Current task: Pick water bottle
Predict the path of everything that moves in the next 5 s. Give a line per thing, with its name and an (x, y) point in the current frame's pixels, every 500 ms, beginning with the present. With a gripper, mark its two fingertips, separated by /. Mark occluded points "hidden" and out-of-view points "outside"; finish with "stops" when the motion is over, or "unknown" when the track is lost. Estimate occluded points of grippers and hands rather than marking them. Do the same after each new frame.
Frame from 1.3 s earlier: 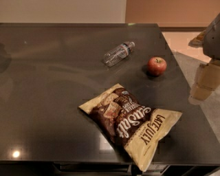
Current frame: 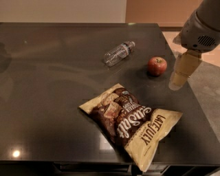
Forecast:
robot gripper: (174, 41)/(173, 88) (157, 37)/(160, 78) (142, 35)/(150, 71) (131, 34)/(142, 66) (124, 35)/(136, 64) (118, 37)/(132, 65) (112, 39)/(129, 65) (110, 42)/(130, 67) (110, 47)/(129, 68) (113, 52)/(127, 67) (115, 52)/(125, 64)

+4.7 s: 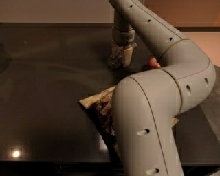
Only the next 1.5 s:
clear plastic water bottle: (122, 56) (122, 53) (122, 46) (119, 38)
robot gripper: (114, 53)/(126, 66) (115, 49)/(125, 61) (114, 43)/(124, 54) (112, 33)/(121, 46)

